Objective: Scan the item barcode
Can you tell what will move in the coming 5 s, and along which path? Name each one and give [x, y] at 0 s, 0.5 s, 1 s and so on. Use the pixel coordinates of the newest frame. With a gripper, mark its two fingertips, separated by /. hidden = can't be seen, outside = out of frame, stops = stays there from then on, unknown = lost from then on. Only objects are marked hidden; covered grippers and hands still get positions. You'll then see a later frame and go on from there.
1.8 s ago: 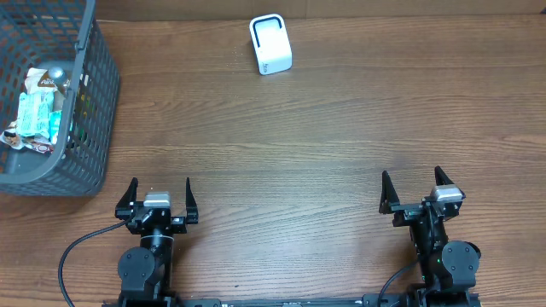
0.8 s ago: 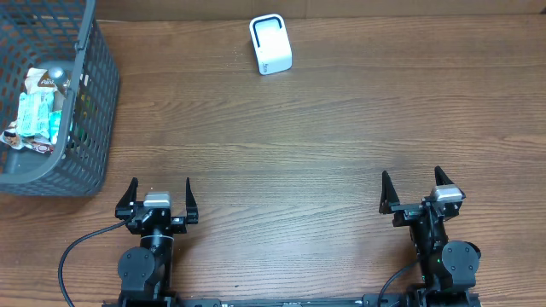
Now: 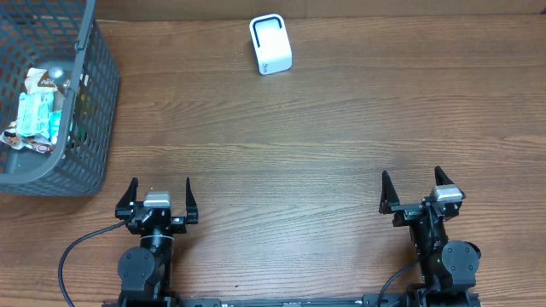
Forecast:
robot's left gripper: [139, 180]/[186, 179] [139, 180]/[186, 179] [139, 180]/[186, 179] [139, 180]/[186, 179] [139, 180]/[186, 179] [139, 180]/[186, 179] [139, 180]/[186, 179] [136, 178]/[184, 177] [84, 174]/[159, 181] [50, 104]/[139, 121] [121, 49]/[180, 65]

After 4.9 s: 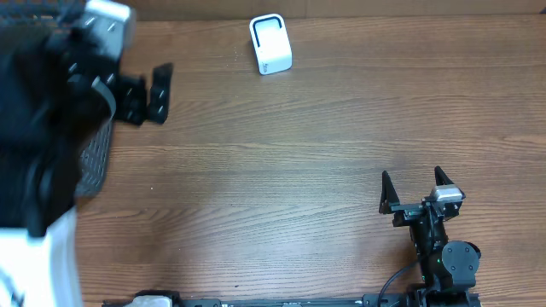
green-lidded jar: hidden hidden [75, 134] [75, 134] [75, 134] [75, 134] [75, 134] hidden hidden hidden [53, 64]
robot's left gripper: [107, 49]/[172, 67] [132, 41]/[186, 55] [28, 34]/[91, 27] outside/[39, 55] [13, 125]/[56, 103] [44, 135]/[81, 116] [48, 137]/[85, 118] [59, 146]/[94, 128] [66, 143]/[89, 132] [24, 109]/[50, 95] [5, 65]/[34, 49]

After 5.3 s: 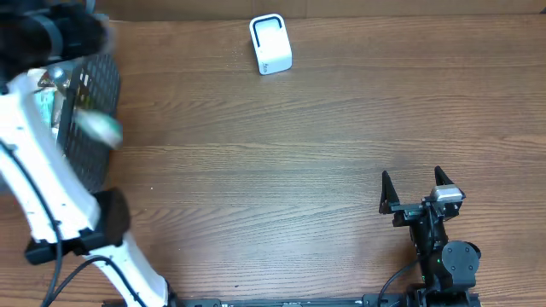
green-lidded jar: [99, 38] [228, 73] [270, 115] [289, 136] [297, 137] [301, 140] [298, 148] [297, 152] [299, 156] stops
small teal tissue pack: [99, 127] [152, 159] stops
robot's left gripper: [83, 36]/[115, 28] [227, 78]/[255, 81] [264, 108]/[290, 108] [277, 131]/[301, 128] [284, 131]/[309, 127] [289, 134]/[314, 132] [286, 145]/[310, 142] [286, 148]/[310, 146] [290, 153]/[313, 152] stops

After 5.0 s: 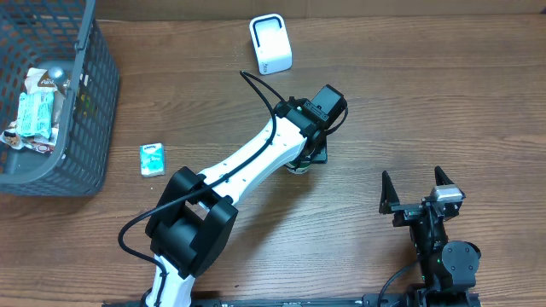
small teal tissue pack: [152, 159] [152, 159] [152, 159] [152, 159] hidden [152, 159] [152, 159] [152, 159] [152, 159] [159, 159] [184, 155]
robot's left gripper: [287, 155]/[313, 154] [286, 155]/[313, 154] [283, 158]/[314, 157] [275, 125]/[318, 125] [182, 115]/[225, 108] [153, 145]/[176, 140] [163, 155]/[175, 153] [162, 156]/[175, 154] [158, 155]/[170, 154] [160, 158]/[163, 158] [192, 154]/[193, 154]

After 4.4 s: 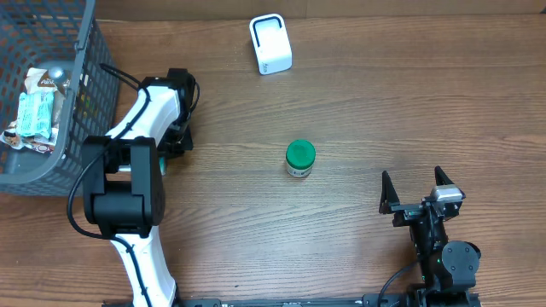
small teal tissue pack: [154, 159] [179, 156] [204, 153] [229, 149] [229, 149] [230, 149] [229, 150] [227, 149] [225, 143] stops
robot's left gripper: [159, 158]/[165, 158] [183, 156]/[184, 156] [234, 149]/[235, 149] [222, 135]/[239, 135] [213, 148]/[225, 147] [218, 150]/[229, 149] [223, 152]/[224, 152] [225, 150]/[225, 150] [217, 145]/[217, 145] [214, 154]/[214, 154] [213, 153]/[218, 154]

